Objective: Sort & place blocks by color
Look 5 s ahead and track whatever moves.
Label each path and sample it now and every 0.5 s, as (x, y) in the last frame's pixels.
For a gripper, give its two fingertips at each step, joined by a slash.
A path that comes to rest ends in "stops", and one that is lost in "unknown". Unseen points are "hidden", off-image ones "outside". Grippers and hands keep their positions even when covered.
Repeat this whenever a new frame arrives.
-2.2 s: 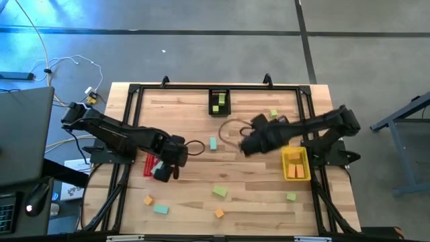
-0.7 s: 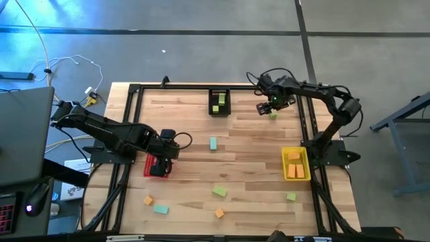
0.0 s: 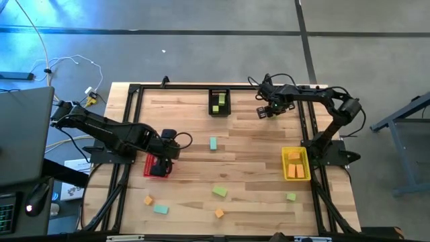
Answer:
robot's left gripper: (177, 153)/(174, 163) (177, 153)/(175, 163) (177, 153)/(175, 163) (179, 154)/(176, 163) (178, 154)/(176, 163) (173, 160)/(171, 169) (166, 172)/(164, 182) (161, 182)/(160, 192) (161, 197)/(159, 208) (161, 202)/(159, 212) (161, 204)/(159, 214)
robot's right gripper: (270, 115)/(274, 114) (262, 116)/(266, 115) (241, 113)/(245, 111) (222, 107)/(226, 105) (215, 106)/(218, 104) (213, 104)/(221, 101) (205, 112)/(211, 107) (203, 112)/(210, 108) (203, 112)/(210, 108) (203, 119)/(209, 114) (204, 121)/(210, 116)

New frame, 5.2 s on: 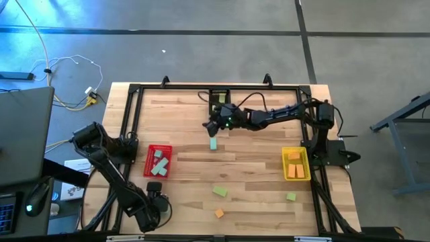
robot's left gripper: (161, 203)/(160, 213) (163, 200)/(162, 205) (165, 189)/(164, 194) (161, 162)/(162, 167) (158, 162)/(162, 165) (159, 159)/(163, 164) (154, 156)/(160, 163) (156, 156)/(161, 164) (159, 153)/(164, 161) stops
robot's right gripper: (202, 125)/(208, 120) (201, 154)/(203, 146) (203, 168)/(203, 157) (205, 178)/(206, 167) (206, 182)/(207, 170) (208, 185)/(210, 173) (211, 185)/(214, 173) (215, 192)/(218, 181) (217, 195)/(220, 184) (219, 195)/(222, 185) (221, 193)/(223, 186)

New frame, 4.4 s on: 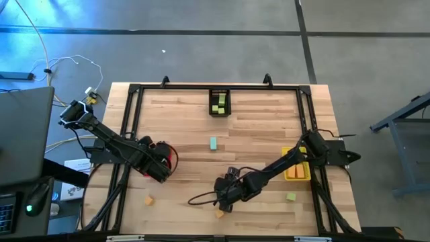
robot's left gripper: (159, 154)/(164, 161) (160, 154)/(164, 162) (160, 154)/(164, 162) (160, 154)/(164, 162) (160, 156)/(163, 164) (161, 159)/(164, 168) stops
robot's right gripper: (219, 195)/(222, 184) (220, 194)/(223, 185) (219, 187)/(221, 183) (211, 151)/(213, 147) (217, 113)/(220, 110) (218, 105)/(221, 103) (217, 108)/(222, 104) (212, 110)/(220, 105) (220, 131)/(226, 124) (223, 153)/(229, 145) (207, 148)/(213, 141)

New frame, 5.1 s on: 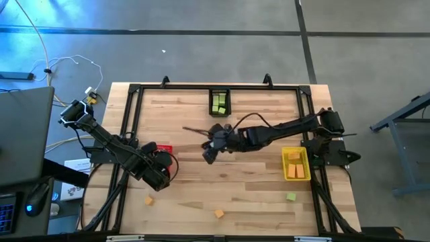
long teal block: hidden hidden (213, 143) hidden hidden hidden hidden hidden hidden (183, 170) (179, 175)
robot's left gripper: (164, 161)/(167, 170) (164, 161)/(167, 170) (164, 161)/(167, 170) (164, 161)/(167, 170) (165, 160)/(168, 169) (165, 161)/(168, 169) (165, 160)/(168, 169) (165, 160)/(167, 170) (167, 161)/(168, 171) (172, 165)/(173, 175) (178, 173)/(179, 182)
robot's right gripper: (203, 146)/(209, 138) (199, 130)/(205, 125) (203, 124)/(211, 118) (209, 138)/(217, 133) (209, 144)/(217, 139) (210, 146)/(218, 142) (213, 147)/(217, 145) (206, 156)/(209, 153) (190, 167)/(191, 164) (184, 175)/(184, 170) (182, 180)/(182, 175)

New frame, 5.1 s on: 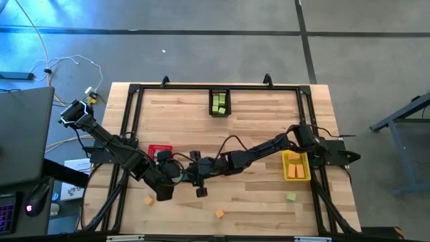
long teal block: (179, 177) (179, 177) (180, 176) (166, 162) (162, 160) stops
robot's left gripper: (179, 173)/(179, 183) (179, 175)/(179, 180) (179, 175)/(179, 180) (170, 171)/(170, 176) (160, 156)/(162, 161) (153, 156)/(156, 160) (151, 155)/(157, 163) (159, 165)/(164, 173) (178, 185)/(181, 192) (184, 190)/(186, 198) (184, 190)/(185, 198)
robot's right gripper: (182, 181)/(182, 176) (182, 181)/(182, 176) (183, 182)/(182, 174) (183, 181)/(182, 170) (185, 182)/(186, 170) (190, 182)/(191, 172) (195, 193)/(195, 182) (211, 213)/(207, 202) (221, 221)/(216, 210) stops

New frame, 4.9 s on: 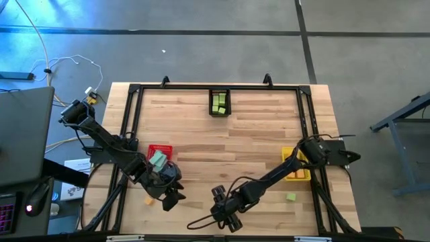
robot's left gripper: (184, 190)/(185, 198) (184, 189)/(185, 198) (184, 189)/(185, 198) (185, 187)/(186, 196) (185, 187)/(186, 196) (185, 187)/(186, 197) (185, 187)/(186, 197) (185, 187)/(185, 197) (171, 196)/(173, 205) (154, 199)/(158, 206) (148, 198)/(152, 205)
robot's right gripper: (220, 219)/(215, 209) (220, 217)/(217, 211) (222, 207)/(222, 202) (237, 182)/(238, 178) (254, 167)/(255, 163) (268, 159)/(270, 155) (290, 153)/(294, 151) (290, 160)/(296, 157) (289, 160)/(297, 156) (287, 162)/(296, 159) (280, 174)/(288, 169)

